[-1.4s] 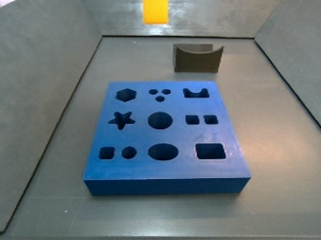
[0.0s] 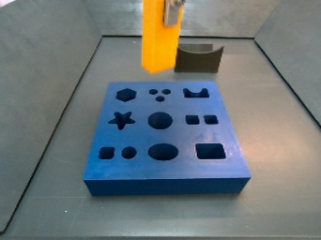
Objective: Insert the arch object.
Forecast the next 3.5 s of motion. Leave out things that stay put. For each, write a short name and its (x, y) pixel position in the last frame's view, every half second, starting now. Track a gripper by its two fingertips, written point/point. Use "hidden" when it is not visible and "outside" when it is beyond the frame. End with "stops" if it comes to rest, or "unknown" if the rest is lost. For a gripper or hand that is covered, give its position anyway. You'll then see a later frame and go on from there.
yellow arch block: (160, 31) (175, 42) (189, 53) (200, 63) (200, 66) (200, 69) (201, 70) (199, 74)
robot gripper: (171, 25)/(160, 20) (183, 37)/(175, 31) (194, 49)/(190, 42) (203, 59)/(201, 52) (202, 63)/(200, 56) (203, 66)/(201, 58) (203, 67)/(201, 59) (202, 71)/(200, 64)

